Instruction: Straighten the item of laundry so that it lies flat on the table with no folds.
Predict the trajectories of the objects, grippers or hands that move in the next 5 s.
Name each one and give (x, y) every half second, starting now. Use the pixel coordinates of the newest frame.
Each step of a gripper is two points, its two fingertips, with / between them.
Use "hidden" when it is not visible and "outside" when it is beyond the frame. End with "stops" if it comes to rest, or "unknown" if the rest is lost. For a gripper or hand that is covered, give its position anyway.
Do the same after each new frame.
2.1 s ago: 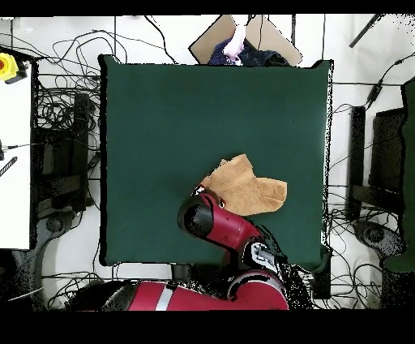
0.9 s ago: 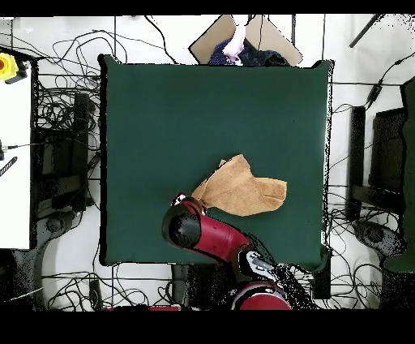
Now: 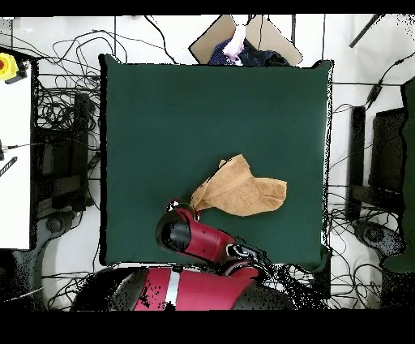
tan towel: (239, 189) (238, 190) (237, 191) (233, 192) (216, 199) (213, 199) (208, 199) (201, 200) (194, 199) (176, 203) (157, 212)
gripper: (180, 205)/(190, 210) (186, 208)/(189, 210) (185, 208)/(185, 208) (180, 207)/(180, 207) (162, 222)/(162, 222) (168, 219)/(168, 219) (169, 219)/(169, 219) (164, 225)/(164, 225) (165, 218)/(165, 218) (150, 227)/(150, 227) (131, 241)/(131, 241)

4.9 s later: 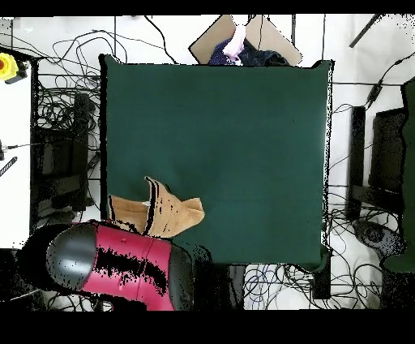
tan towel: (158, 212) (153, 214) (140, 219) (131, 216) (148, 199) (184, 171) (198, 170) (202, 174) (201, 175) (184, 175) (162, 174)
gripper: (133, 241)/(133, 241) (126, 244)/(126, 244) (111, 249)/(111, 249) (101, 247)/(101, 247) (120, 230)/(120, 230) (171, 174)/(171, 174) (191, 160)/(191, 160) (196, 161)/(196, 161) (189, 166)/(189, 166) (147, 182)/(147, 182) (116, 195)/(116, 195)

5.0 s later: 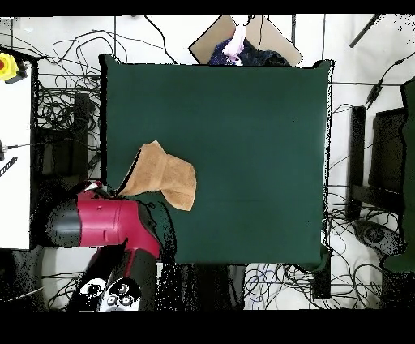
tan towel: (162, 174) (154, 179) (139, 193) (132, 197) (124, 201) (110, 204) (95, 208) (69, 214) (47, 219) (51, 210) (67, 183)
gripper: (116, 195)/(116, 195) (111, 201)/(111, 201) (88, 225)/(88, 225) (76, 227)/(76, 227) (65, 229)/(65, 229) (50, 234)/(50, 234) (34, 236)/(34, 236) (9, 241)/(9, 241) outside outside (28, 199)/(28, 199)

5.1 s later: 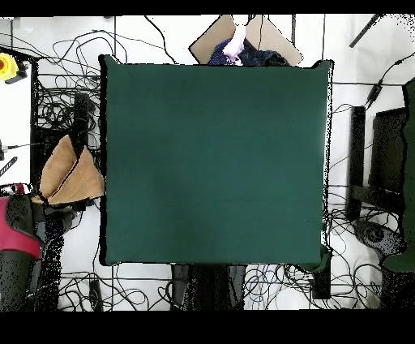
tan towel: (71, 177) (96, 183) (119, 174) (134, 174) (139, 175) (142, 176) (152, 177) (163, 178) (171, 178) (177, 179) (180, 178)
gripper: (41, 195)/(41, 195) (86, 189)/(86, 189) (123, 178)/(123, 178) (152, 173)/(152, 173) (155, 175)/(155, 175) (165, 174)/(165, 174) (186, 175)/(186, 175) (203, 179)/(203, 179) (212, 180)/(212, 180) (217, 176)/(217, 176) (214, 172)/(223, 182)

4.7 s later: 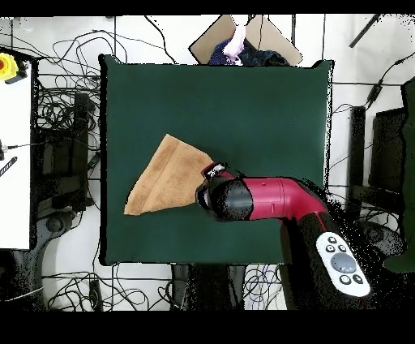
gripper: (217, 175)/(220, 178) (213, 172)/(222, 181) (197, 172)/(206, 180) (159, 174)/(170, 181) (153, 161)/(164, 168) (165, 152)/(174, 159) (170, 152)/(179, 160) (166, 154)/(175, 161) (165, 155)/(173, 161) (166, 155)/(174, 162) (167, 159)/(167, 159)

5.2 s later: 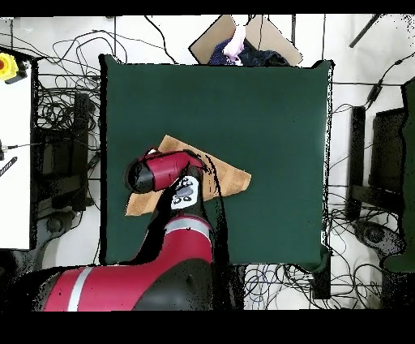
gripper: (168, 159)/(168, 159) (167, 159)/(167, 159) (165, 154)/(173, 161) (165, 153)/(173, 160) (165, 153)/(173, 160) (166, 153)/(169, 155) (167, 153)/(167, 153) (167, 153)/(167, 153) (171, 153)/(171, 153) (167, 159)/(167, 159) (159, 164)/(159, 164)

